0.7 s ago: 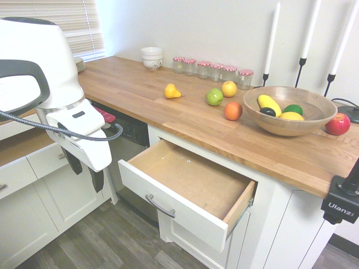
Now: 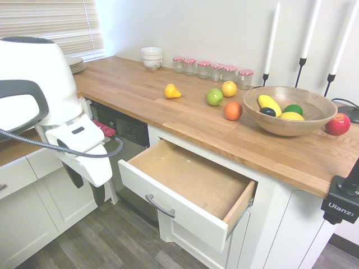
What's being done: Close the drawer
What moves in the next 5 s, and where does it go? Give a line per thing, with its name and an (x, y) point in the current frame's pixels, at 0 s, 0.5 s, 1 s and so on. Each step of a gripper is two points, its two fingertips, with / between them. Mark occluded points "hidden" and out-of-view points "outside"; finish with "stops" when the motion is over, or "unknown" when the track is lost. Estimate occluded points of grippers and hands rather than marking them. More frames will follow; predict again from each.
white wooden drawer with metal handle: (186, 190) (186, 190) (186, 190) (186, 190) (186, 190) (186, 190) (186, 190) (187, 189) (188, 188) (193, 184) (200, 178)
gripper: (102, 203)/(83, 189) (110, 237)/(91, 219) (132, 247)/(113, 230) (146, 246)/(128, 231) (151, 245)/(132, 231) (149, 240)/(138, 231) (148, 236)/(143, 232) (152, 223)/(152, 223) (160, 216)/(160, 216) (167, 208)/(167, 208) (176, 199)/(176, 199)

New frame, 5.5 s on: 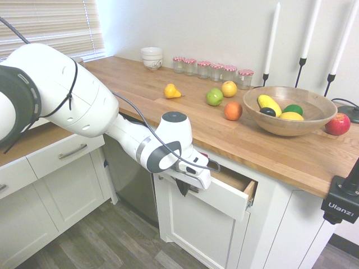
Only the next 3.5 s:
white wooden drawer with metal handle: (205, 174) (208, 171) (210, 169) stops
gripper: (185, 193)/(185, 193) (189, 188)/(189, 188) (192, 185)/(192, 185) (193, 185)/(193, 185) (184, 185)/(184, 185) (161, 195)/(161, 195) (134, 211)/(134, 211) (131, 220)/(131, 220)

